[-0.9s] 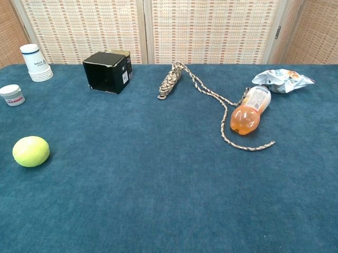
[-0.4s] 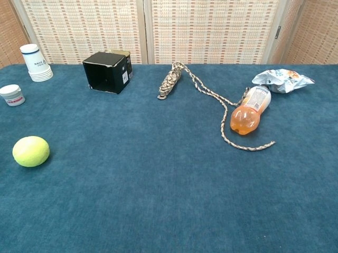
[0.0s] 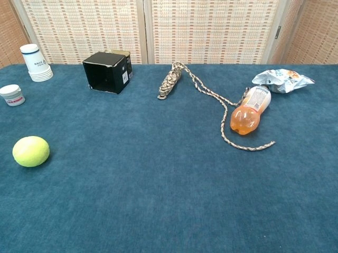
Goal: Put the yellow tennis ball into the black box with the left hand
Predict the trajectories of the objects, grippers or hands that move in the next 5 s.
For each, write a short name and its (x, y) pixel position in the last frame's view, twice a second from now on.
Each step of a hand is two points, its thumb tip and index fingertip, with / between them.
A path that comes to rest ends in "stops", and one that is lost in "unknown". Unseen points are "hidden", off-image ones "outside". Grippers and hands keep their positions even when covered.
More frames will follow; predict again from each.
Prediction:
yellow tennis ball: (31, 151) (31, 151) (31, 151) (31, 151) (31, 151) (31, 151) (34, 148) (50, 132) (62, 120) (77, 112) (87, 105)
left robot hand: outside outside outside (19, 173)/(6, 170) (24, 173)/(11, 171) (18, 175)/(7, 172) (29, 172)/(16, 169) (43, 159)/(31, 156) (63, 138)/(52, 134) (77, 133)/(67, 129) (86, 122)/(77, 118)

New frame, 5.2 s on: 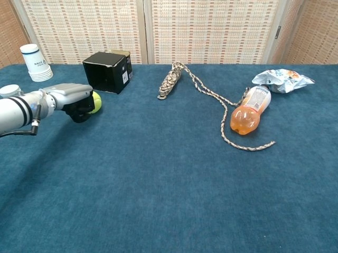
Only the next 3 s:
yellow tennis ball: (90, 102) (93, 100) (105, 82) (107, 79) stops
left robot hand: (88, 115)/(79, 111) (97, 107)/(86, 103) (112, 113)/(109, 107) (114, 89)/(113, 72) (108, 90)/(108, 73) (93, 80)/(94, 60) (0, 79)/(4, 56)

